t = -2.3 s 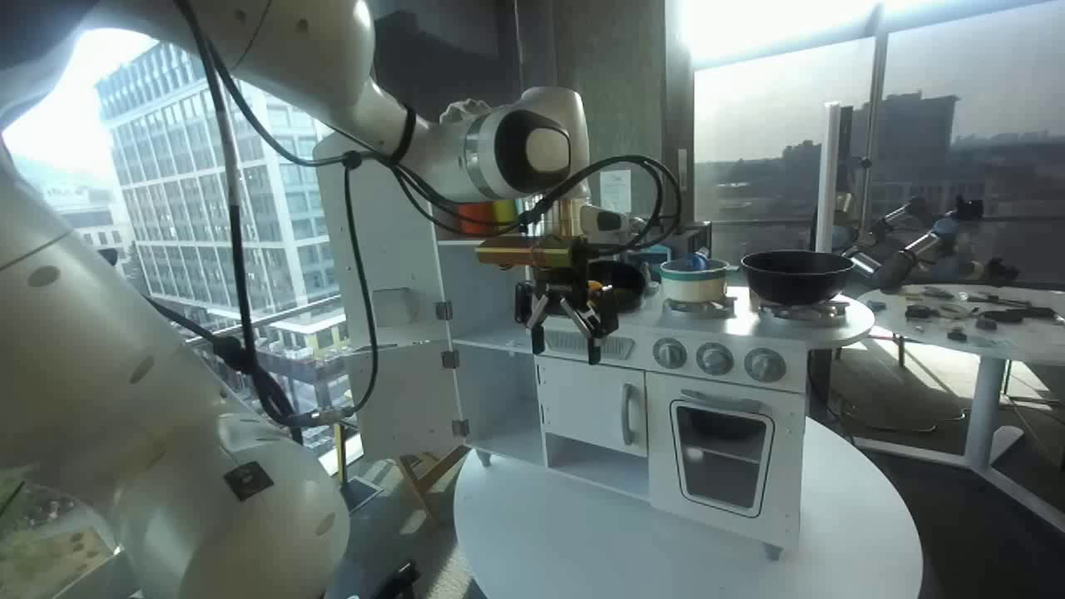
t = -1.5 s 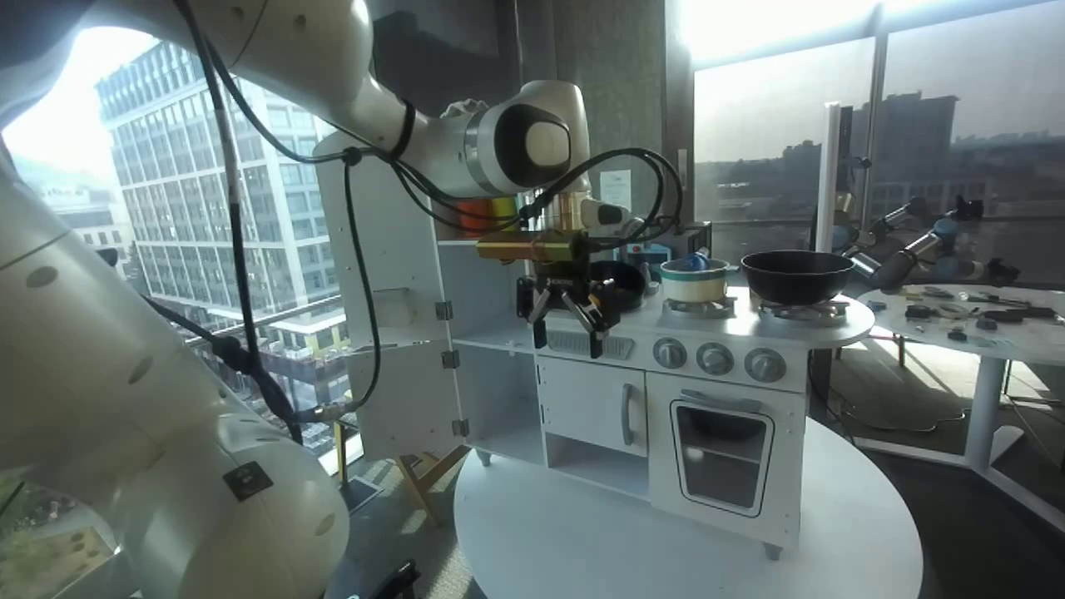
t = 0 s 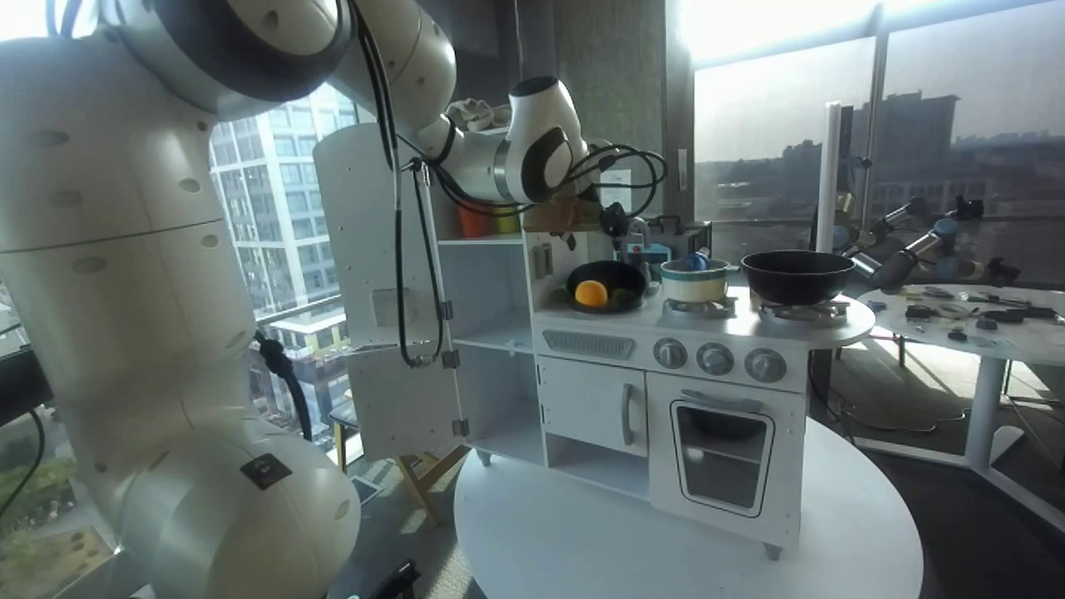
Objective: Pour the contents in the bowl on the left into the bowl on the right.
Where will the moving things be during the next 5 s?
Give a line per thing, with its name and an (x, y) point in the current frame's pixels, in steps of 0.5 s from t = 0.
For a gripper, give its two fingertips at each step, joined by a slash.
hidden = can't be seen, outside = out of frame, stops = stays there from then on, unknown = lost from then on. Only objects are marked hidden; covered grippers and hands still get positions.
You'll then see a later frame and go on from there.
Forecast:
gripper: (616, 247)/(575, 248) (630, 236)/(586, 244) (630, 239)/(586, 247) (626, 251)/(584, 262) (641, 243)/(603, 257) (666, 249)/(632, 265) (655, 252)/(624, 268) (657, 268)/(626, 283) (653, 275)/(626, 288) (645, 281)/(635, 286) (645, 281)/(640, 282)

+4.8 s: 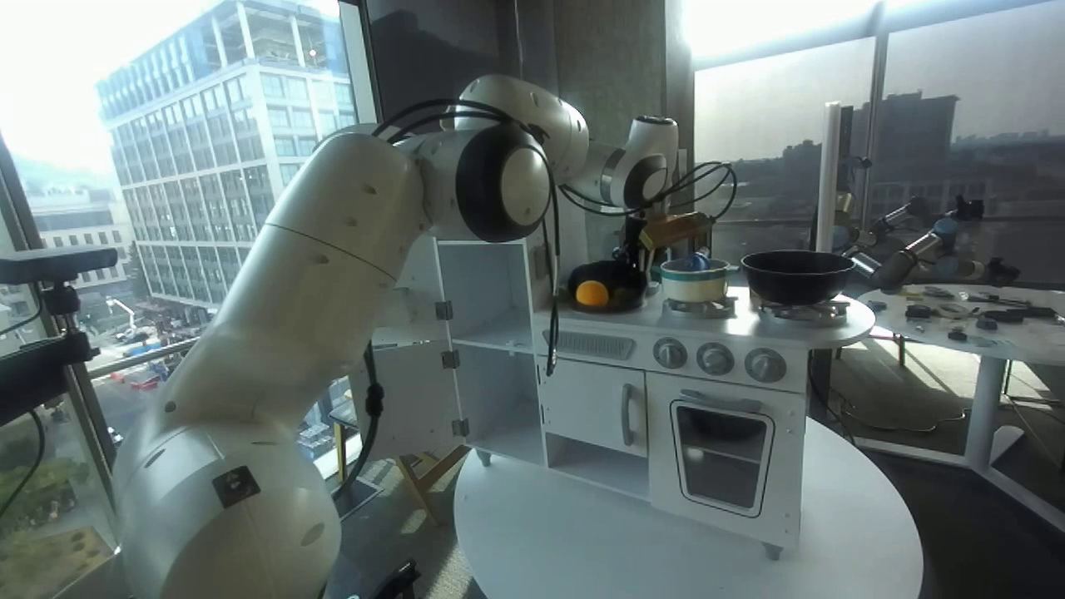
orange ball: (591, 295) (594, 290) (594, 290) (589, 293) (586, 295) (586, 295) (587, 293) (586, 293) (585, 294) (580, 285) (579, 273)
green block: (617, 298) (620, 295) (621, 294) (617, 297) (614, 299) (614, 299) (614, 299) (614, 299) (613, 299) (607, 292) (606, 279)
yellow block: (619, 293) (625, 288) (626, 287) (621, 291) (617, 293) (617, 293) (617, 293) (617, 293) (616, 292) (609, 285) (608, 274)
gripper: (640, 283)/(637, 284) (652, 273)/(646, 275) (654, 267)/(648, 268) (656, 277)/(644, 278) (666, 279)/(631, 282) (664, 286)/(629, 289) (650, 293)/(638, 294) (646, 293)/(640, 293) (646, 289)/(640, 288) (642, 292)/(637, 290) (642, 277)/(636, 276)

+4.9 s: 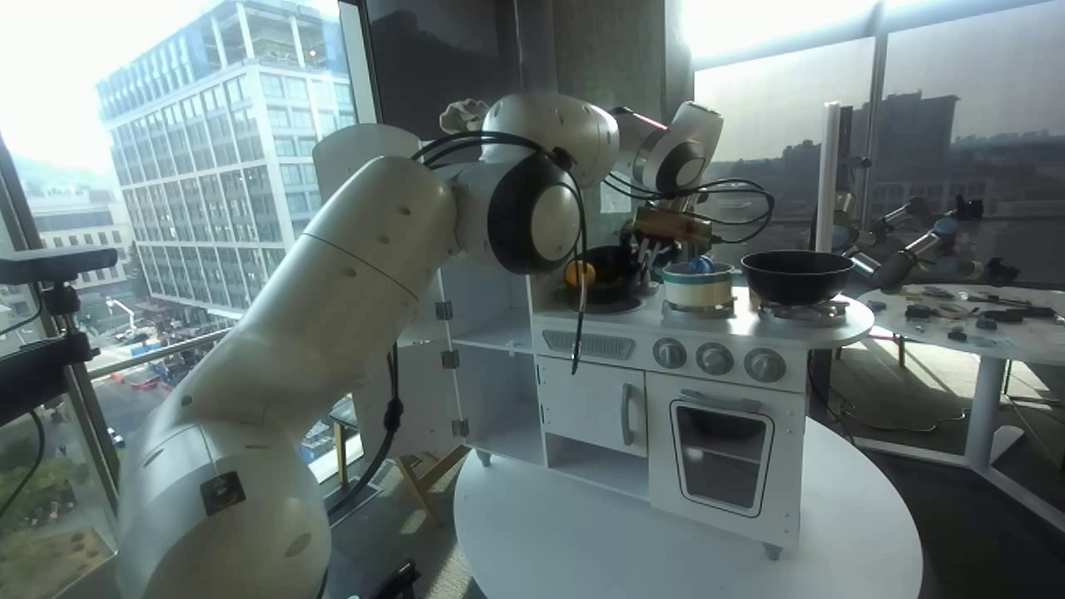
small black bowl: (601, 271) (602, 267) (613, 248) (630, 222) (646, 195) (662, 167) (683, 141) (738, 126) (784, 141) (794, 179) (794, 206)
orange ball: (579, 275) (579, 267) (586, 249) (603, 223) (618, 197) (632, 170) (651, 145) (703, 134) (749, 150) (752, 184) (747, 208)
green block: (606, 280) (607, 273) (615, 256) (632, 230) (649, 204) (664, 177) (685, 151) (742, 138) (789, 154) (795, 190) (790, 216)
yellow block: (607, 275) (609, 268) (618, 249) (635, 223) (651, 196) (667, 168) (688, 141) (743, 126) (785, 132) (792, 166) (790, 195)
gripper: (642, 278)/(636, 277) (642, 270)/(636, 269) (648, 251)/(642, 250) (665, 222)/(659, 221) (694, 195)/(688, 194) (705, 164)/(698, 163) (733, 136)/(725, 135) (799, 114)/(789, 114) (860, 123)/(849, 123) (855, 177)/(846, 176) (845, 211)/(836, 208)

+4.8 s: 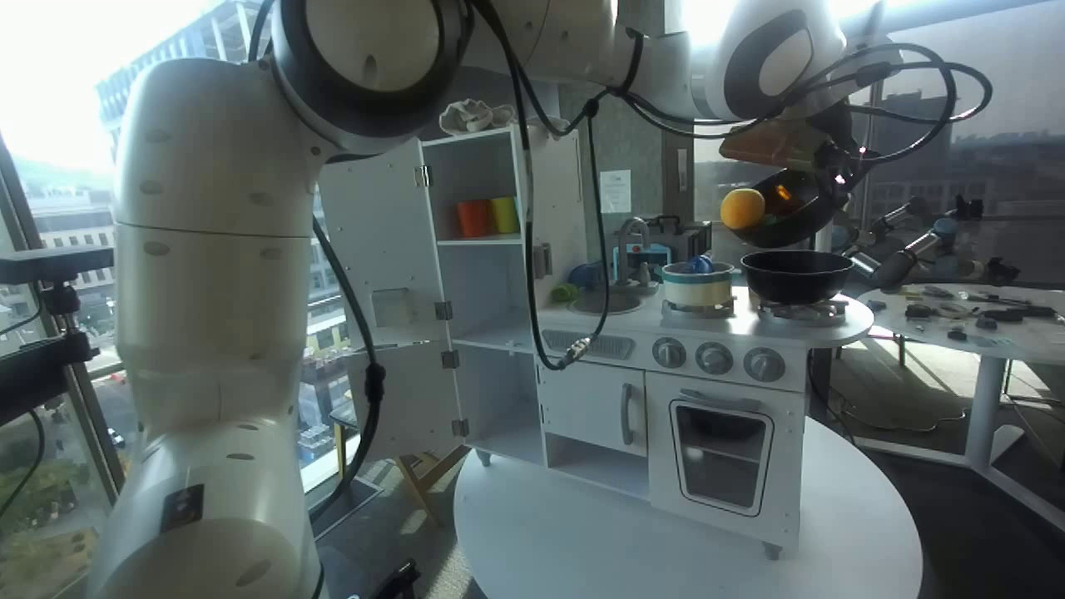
small black bowl: (789, 206) (801, 206) (825, 199) (833, 188) (835, 177) (832, 176) (827, 180) (818, 187) (814, 190) (821, 192) (822, 192)
orange ball: (742, 208) (755, 208) (775, 201) (780, 195) (779, 189) (777, 190) (774, 196) (764, 208) (719, 241) (667, 277) (612, 304)
green block: (785, 216) (798, 216) (817, 209) hidden hidden hidden hidden hidden hidden hidden hidden
yellow block: (784, 195) (799, 195) (822, 184) (827, 176) (825, 169) hidden hidden hidden hidden hidden hidden
gripper: (843, 205)/(835, 204) (859, 204)/(851, 202) (890, 188)/(881, 186) (881, 172)/(874, 170) (879, 163)/(873, 162) (874, 167)/(869, 166) (859, 161)/(856, 162) (846, 162)/(844, 163) (836, 161)/(834, 163) (845, 157)/(844, 161) (836, 155)/(836, 159)

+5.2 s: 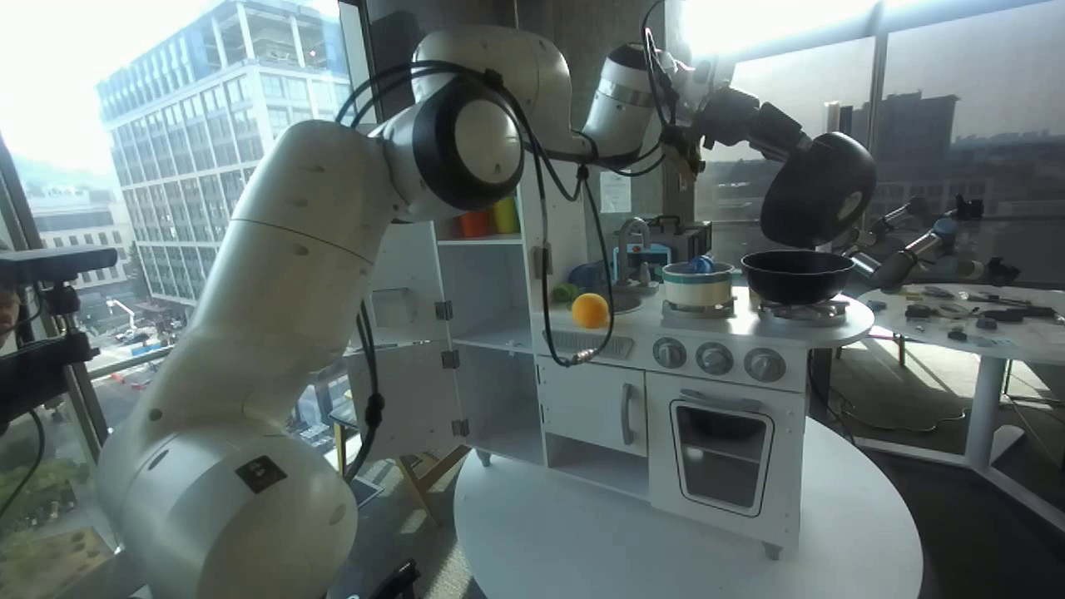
small black bowl: (819, 191) (812, 193) (807, 189) (805, 177) (804, 171) (800, 175) (796, 179) (795, 176) (794, 172) (794, 167) (797, 153)
orange ball: (589, 311) (511, 545) hidden hidden hidden hidden hidden hidden hidden hidden hidden
red cylinder block: hidden hidden hidden hidden (709, 342) (685, 420) (660, 498) (653, 519) stops
gripper: (831, 152)/(831, 156) (820, 151)/(820, 155) (812, 147)/(813, 151) (807, 135)/(809, 140) (807, 124)/(809, 129) (805, 133)/(807, 137) (794, 136)/(796, 140) (790, 135)/(792, 140) (791, 121)/(794, 126) (785, 125)/(787, 129) (792, 109)/(794, 113)

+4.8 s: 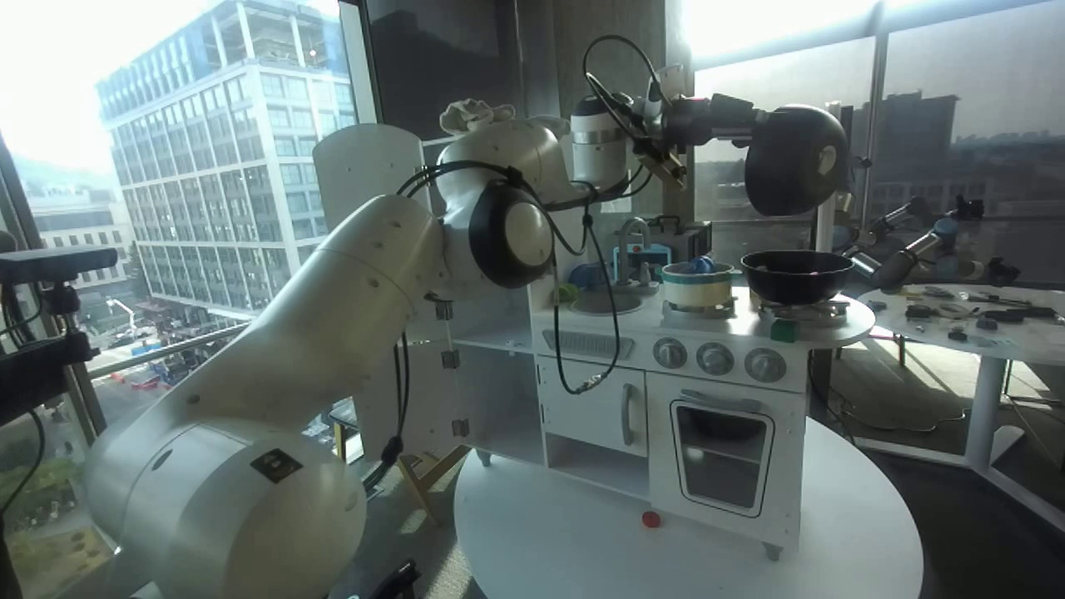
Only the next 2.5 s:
small black bowl: (795, 160) (798, 145) (784, 145) (746, 158) (709, 172) (674, 185)
gripper: (787, 116)/(790, 120) (798, 112)/(799, 115) (797, 117)/(796, 119) (763, 128)/(760, 129) (729, 150)/(725, 151) (711, 161)/(705, 163)

